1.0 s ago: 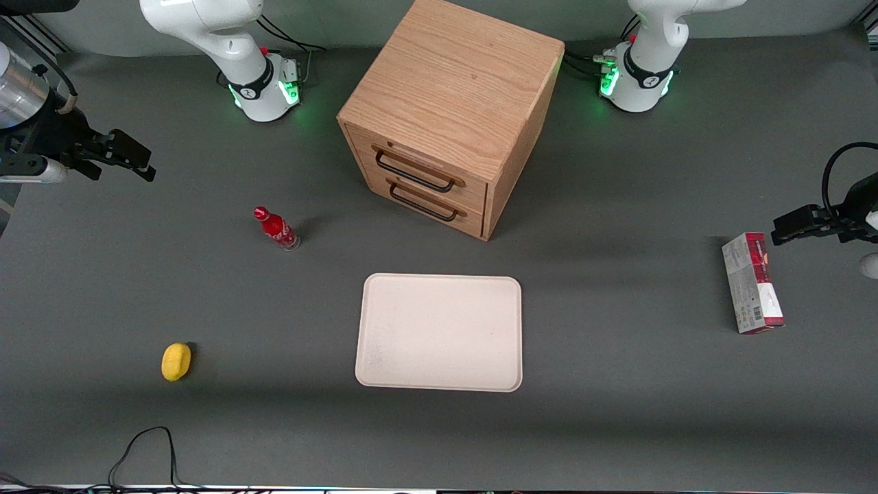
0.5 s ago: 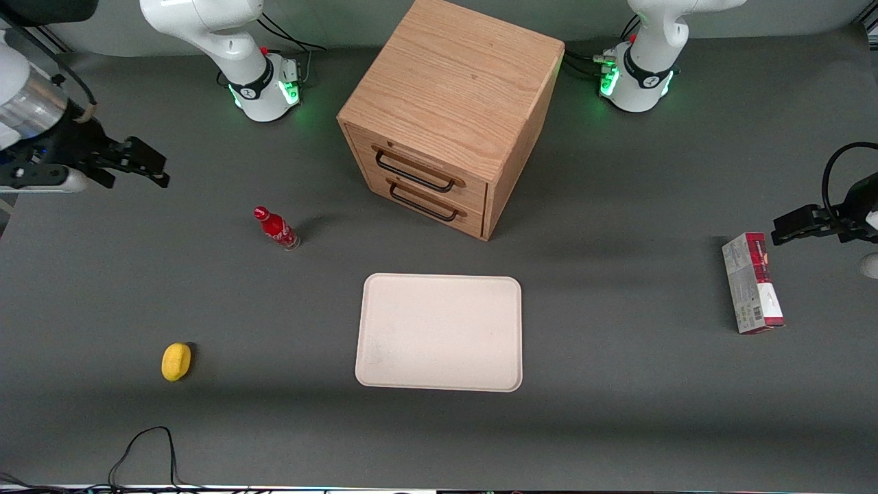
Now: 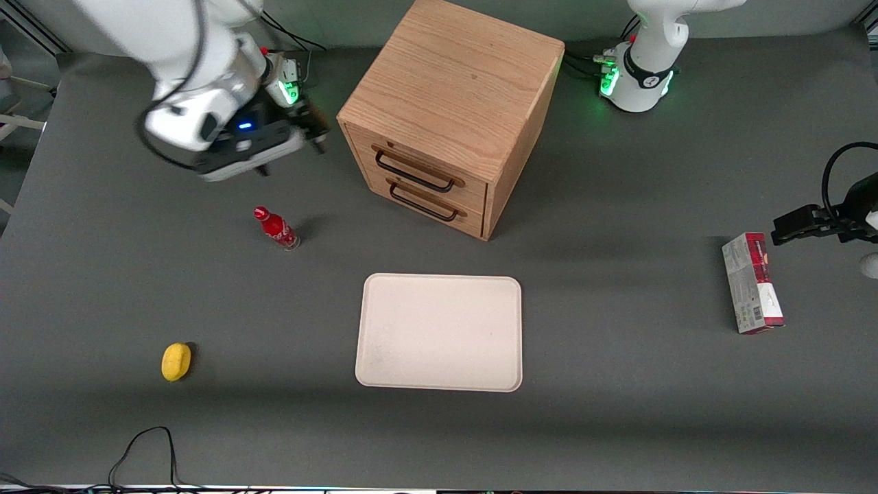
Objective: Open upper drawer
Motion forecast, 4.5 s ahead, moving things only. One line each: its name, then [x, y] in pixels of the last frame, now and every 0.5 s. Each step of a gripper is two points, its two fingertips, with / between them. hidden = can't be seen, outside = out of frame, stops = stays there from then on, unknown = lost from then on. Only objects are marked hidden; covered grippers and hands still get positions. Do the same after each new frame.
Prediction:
wooden upper drawer with black handle: [440, 132] [440, 132] [440, 132] [440, 132] [440, 132] [431, 147] [406, 187] [395, 205] stops
gripper: [268, 171]/[319, 150] [362, 158]/[395, 117] [384, 189]/[405, 148] [393, 204]/[412, 165] [391, 213]/[409, 175] [377, 235]/[397, 197] [338, 286]/[360, 246] [327, 302]/[350, 263] [299, 323]/[328, 282] [156, 279]/[205, 245]

